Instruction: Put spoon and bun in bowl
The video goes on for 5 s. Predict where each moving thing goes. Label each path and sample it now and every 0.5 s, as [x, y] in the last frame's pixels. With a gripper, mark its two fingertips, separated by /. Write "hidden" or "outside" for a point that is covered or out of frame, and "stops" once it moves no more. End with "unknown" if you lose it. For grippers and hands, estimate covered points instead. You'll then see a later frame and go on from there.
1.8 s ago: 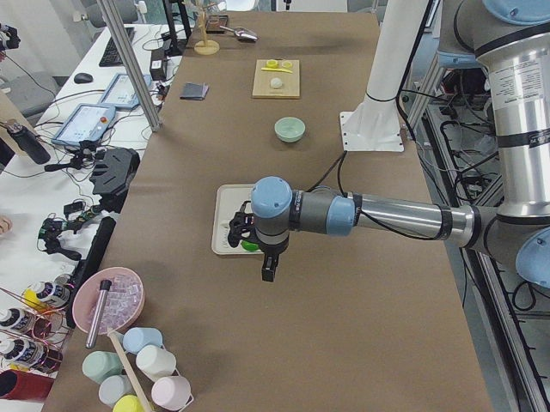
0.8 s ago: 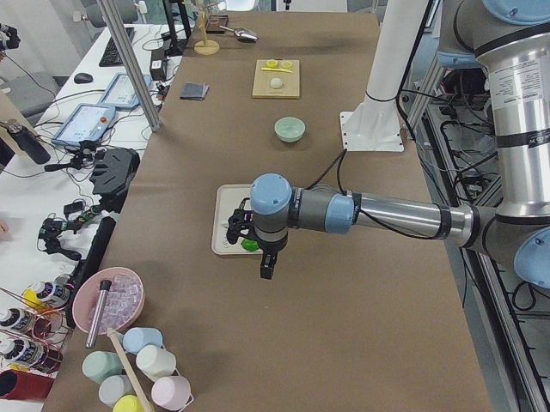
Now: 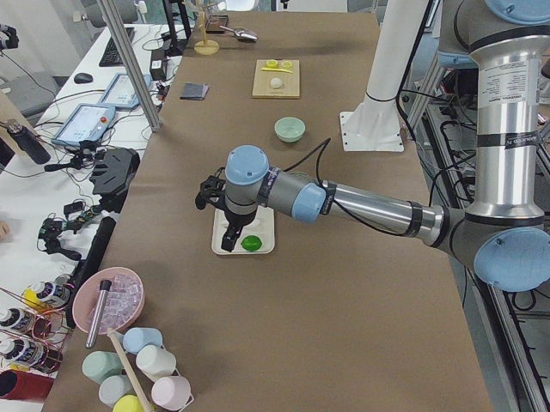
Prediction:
robot's left gripper: [230, 247]/[244, 221] [224, 235]/[238, 210] [226, 230]/[235, 206] [222, 222]/[230, 201] [219, 221]/[226, 201] [217, 226]/[222, 208] [223, 228]/[227, 213] [225, 229]/[229, 216] [228, 226]/[230, 216] [229, 224]/[231, 217] [229, 214]/[230, 210]
robot's right gripper: [285, 10]/[282, 4] [280, 14]/[279, 8] [273, 30]/[273, 24] [270, 47]/[272, 40] stops

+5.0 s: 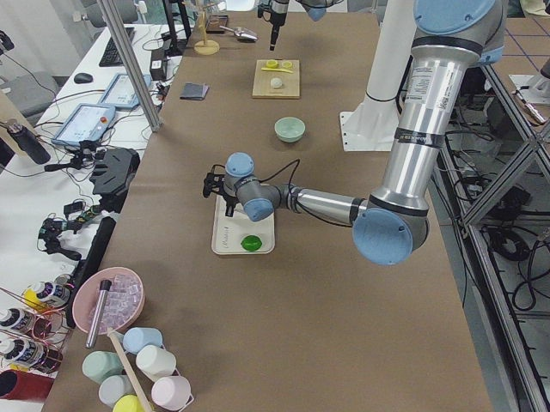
white spoon: [242, 214] [248, 182] [258, 154] [274, 135] [283, 127] stops
robot's left gripper: [229, 213]/[230, 209] [232, 185]/[232, 181] [247, 150]/[247, 146] [268, 132]/[267, 129] [275, 125]/[274, 122] [281, 126]/[281, 123] [281, 129]/[280, 116] [267, 145]/[268, 127] [242, 191]/[250, 172] [233, 231]/[246, 210] [234, 235]/[247, 214]
robot's right gripper: [271, 51]/[273, 43] [271, 51]/[273, 43] [271, 51]/[273, 44] [271, 52]/[273, 44] [271, 52]/[273, 44] [271, 52]/[273, 44] [271, 52]/[273, 44] [270, 59]/[271, 50] [273, 71]/[274, 61] [277, 81]/[278, 70] [276, 85]/[277, 75]

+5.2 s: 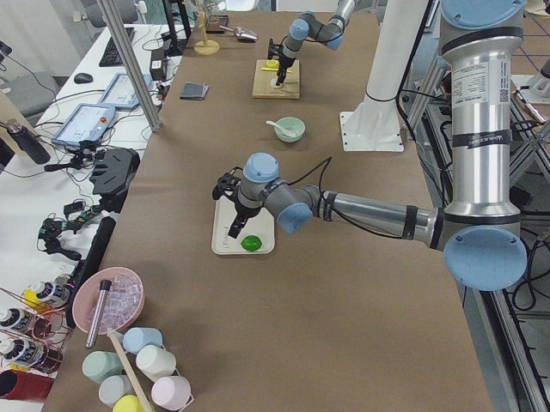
white bun: [276, 82] [275, 83] [278, 87] [287, 97] [290, 109] [291, 118] [292, 124] [293, 131] stops
robot's left gripper: [234, 235]/[247, 215] [234, 235]/[247, 214] [234, 235]/[247, 214] [235, 235]/[247, 214] [235, 236]/[247, 215] [234, 237]/[247, 216] [233, 237]/[246, 217] [235, 239]/[248, 218] [238, 245]/[249, 224] [244, 255]/[255, 233] [248, 268]/[258, 246]
robot's right gripper: [277, 86]/[277, 76] [277, 85]/[277, 80] [275, 87]/[276, 85] [287, 97]/[287, 95] [289, 110]/[290, 109] [292, 117]/[293, 116] [288, 120]/[294, 110] [270, 99]/[276, 87] [260, 60]/[261, 47] [260, 36]/[259, 24] [265, 23]/[263, 13]

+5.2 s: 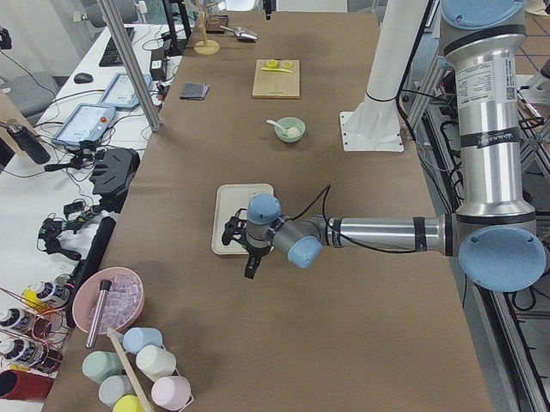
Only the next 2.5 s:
robot's left gripper: [251, 274]/[260, 251] [259, 287]/[267, 262] [262, 278]/[267, 252] [257, 288]/[265, 260] [248, 301]/[259, 270] [250, 289]/[260, 258]
robot's right gripper: [268, 21]/[265, 11] [275, 17]/[273, 9] [280, 19]/[279, 10] [282, 17]/[279, 9] [285, 13]/[281, 6] [289, 10]/[286, 2]

